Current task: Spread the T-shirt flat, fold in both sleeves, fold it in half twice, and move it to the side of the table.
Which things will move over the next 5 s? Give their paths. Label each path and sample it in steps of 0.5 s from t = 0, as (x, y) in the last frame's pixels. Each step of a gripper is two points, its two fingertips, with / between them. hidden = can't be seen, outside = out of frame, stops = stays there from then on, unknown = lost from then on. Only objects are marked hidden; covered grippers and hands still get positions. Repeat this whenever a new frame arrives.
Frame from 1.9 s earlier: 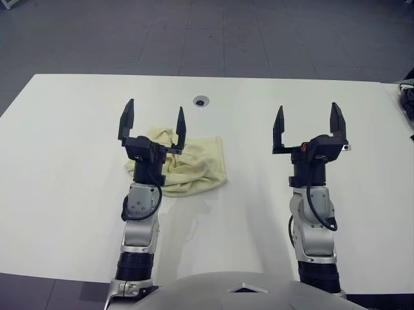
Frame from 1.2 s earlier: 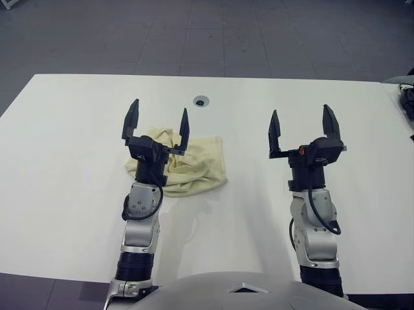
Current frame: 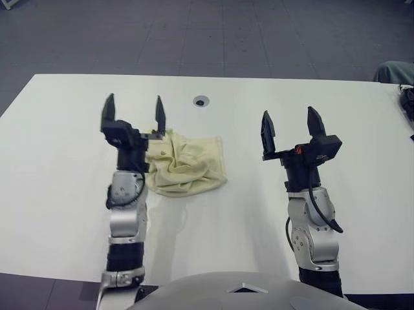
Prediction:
pale yellow T-shirt: (179, 163) (194, 177) (209, 192) (229, 218) (234, 223) stops
left gripper: (113, 93)/(158, 95) (139, 109)/(175, 120) (166, 126)/(191, 146) (167, 157)/(197, 170) (173, 133)/(202, 164) (193, 156)/(207, 198) (211, 191)/(218, 235) (210, 185)/(218, 226) (209, 186)/(215, 223) (208, 192)/(211, 222) (209, 202)/(210, 222)
right gripper: (266, 110)/(309, 107) (275, 104)/(320, 102) (284, 97)/(331, 97) (293, 92)/(341, 94) (297, 88)/(346, 88) (262, 115)/(302, 100) (249, 127)/(284, 114) (244, 132)/(279, 116) (241, 135)/(276, 118) stops

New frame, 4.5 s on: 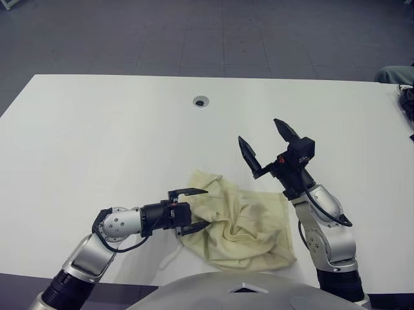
pale yellow T-shirt: (234, 223) (234, 223) (234, 223) (235, 223) (235, 224) (235, 224) (236, 224) (236, 223) (235, 221) (230, 212) (224, 203)
left gripper: (208, 192)/(211, 222) (209, 202)/(210, 222) (210, 211)/(209, 221) (214, 217)/(213, 223) (219, 224)/(217, 231) (223, 220)/(221, 227) (219, 211)/(218, 217) (215, 201)/(214, 208) (212, 196)/(211, 203) (212, 208)/(211, 215) (212, 220)/(210, 226)
right gripper: (239, 136)/(274, 119) (239, 137)/(275, 118) (239, 137)/(276, 117) (253, 188)/(275, 157) (271, 255)/(274, 213) (262, 258)/(263, 231) (271, 243)/(273, 223) (280, 228)/(283, 214) (283, 217)/(286, 209) (263, 222)/(266, 215) (244, 227)/(246, 221)

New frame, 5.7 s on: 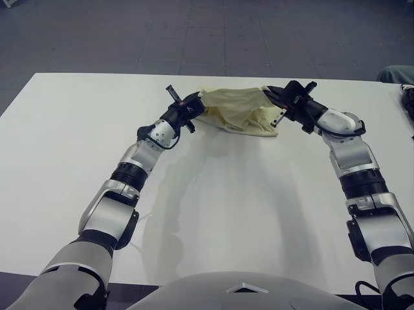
pale yellow T-shirt: (237, 112) (229, 152) (229, 197) (229, 206) (230, 209) (232, 208) (234, 205) (235, 204) (234, 203) (237, 200) (237, 196)
left gripper: (202, 92)/(204, 98) (186, 187)/(186, 192) (178, 251)/(178, 257) (184, 255)/(182, 271) (188, 199)/(194, 231) (194, 124)/(214, 151) (197, 121)/(215, 146) (201, 114)/(221, 139) (186, 97)/(212, 126) (156, 136)/(179, 165) (149, 158)/(169, 185)
right gripper: (263, 91)/(267, 87) (284, 182)/(285, 177) (292, 252)/(291, 245) (292, 264)/(290, 248) (295, 247)/(295, 215) (303, 224)/(308, 187) (310, 228)/(313, 190) (303, 221)/(308, 181) (266, 158)/(284, 128) (244, 140)/(264, 118) (246, 137)/(267, 114)

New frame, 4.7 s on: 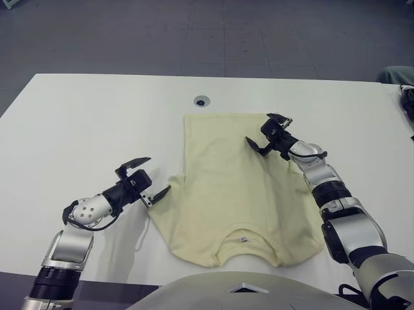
left gripper: (151, 158)/(171, 185) (147, 158)/(167, 185) (135, 161)/(152, 193) (121, 166)/(133, 203) (131, 178)/(138, 206) (142, 191)/(144, 209) (148, 200)/(147, 210) (148, 205)/(147, 210) (161, 205)/(160, 208) (183, 202)/(181, 206) (199, 194)/(198, 201)
right gripper: (246, 136)/(267, 114) (246, 137)/(267, 114) (254, 125)/(280, 103) (265, 109)/(296, 90) (266, 111)/(298, 94) (266, 114)/(300, 99) (266, 116)/(301, 102) (264, 117)/(298, 102) (261, 118)/(296, 102) (258, 118)/(293, 102) (256, 118)/(291, 101)

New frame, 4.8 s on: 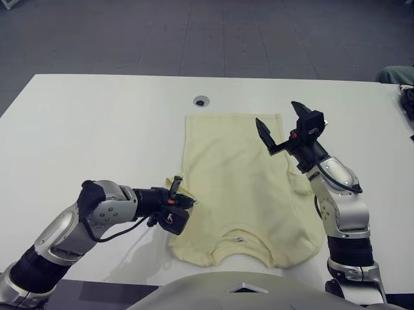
left gripper: (196, 201)/(194, 204) (203, 184)/(203, 197) (210, 168)/(211, 189) (217, 152)/(220, 181) (208, 141)/(217, 170) (199, 130)/(214, 158) (190, 119)/(211, 147) (185, 109)/(208, 138) stops
right gripper: (256, 118)/(291, 101) (256, 118)/(292, 102) (257, 118)/(292, 102) (257, 119)/(293, 102) (279, 152)/(303, 129) (302, 184)/(313, 155) (325, 217)/(323, 182) (324, 213)/(320, 191) (323, 208)/(320, 192) (323, 202)/(320, 194) (313, 199)/(310, 195)

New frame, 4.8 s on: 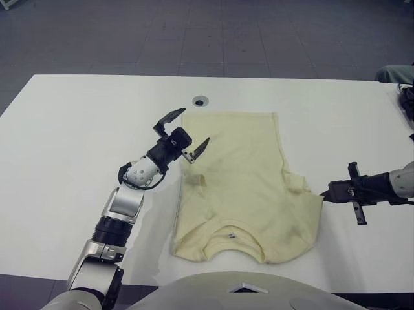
left gripper: (186, 108)/(210, 137) (189, 109)/(212, 138) (192, 110)/(214, 140) (193, 111)/(215, 141) (193, 111)/(214, 141) (195, 111)/(217, 145) (183, 166)/(191, 208) (177, 224)/(180, 271) (177, 228)/(183, 271) (182, 211)/(190, 253) (183, 223)/(187, 252)
right gripper: (322, 199)/(320, 195) (299, 199)/(296, 195) (275, 199)/(272, 196) (261, 200)/(258, 197) (257, 205)/(253, 197) (264, 192)/(265, 172) (280, 223)/(287, 185) (285, 276)/(289, 231) (278, 278)/(277, 236) (273, 267)/(281, 225) (274, 266)/(282, 227)

